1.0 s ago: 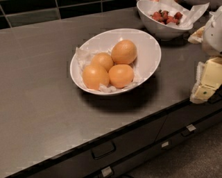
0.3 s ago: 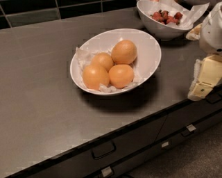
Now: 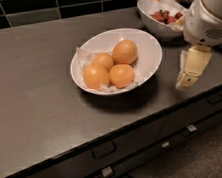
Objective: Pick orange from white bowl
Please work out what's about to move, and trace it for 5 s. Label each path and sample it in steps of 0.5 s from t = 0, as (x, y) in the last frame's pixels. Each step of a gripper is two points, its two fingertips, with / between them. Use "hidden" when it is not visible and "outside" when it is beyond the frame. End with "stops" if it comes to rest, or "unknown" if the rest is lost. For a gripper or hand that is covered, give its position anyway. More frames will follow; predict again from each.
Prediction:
robot gripper: (173, 29)/(180, 88) (151, 23)/(163, 77) (139, 21)/(153, 71) (132, 23)/(147, 68) (127, 27)/(142, 66) (124, 31)/(137, 66) (122, 34)/(134, 66) (121, 36)/(133, 66) (120, 38)/(131, 67) (119, 38)/(131, 66) (118, 39)/(130, 66)

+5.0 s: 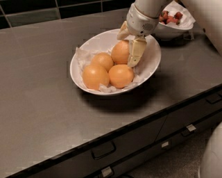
orange: (124, 52) (124, 52) (124, 52) (125, 54) (125, 55) (126, 55) (125, 57) (125, 58) (125, 60) (125, 60) (128, 56)
robot gripper: (118, 39)/(130, 66) (118, 39)/(130, 66) (119, 41)/(130, 67) (120, 43)/(130, 66) (120, 45)/(130, 67) (119, 45)/(130, 68) (118, 48)/(129, 70) (118, 49)/(129, 71) (118, 51)/(128, 74) (118, 51)/(128, 74) (121, 46)/(132, 69)

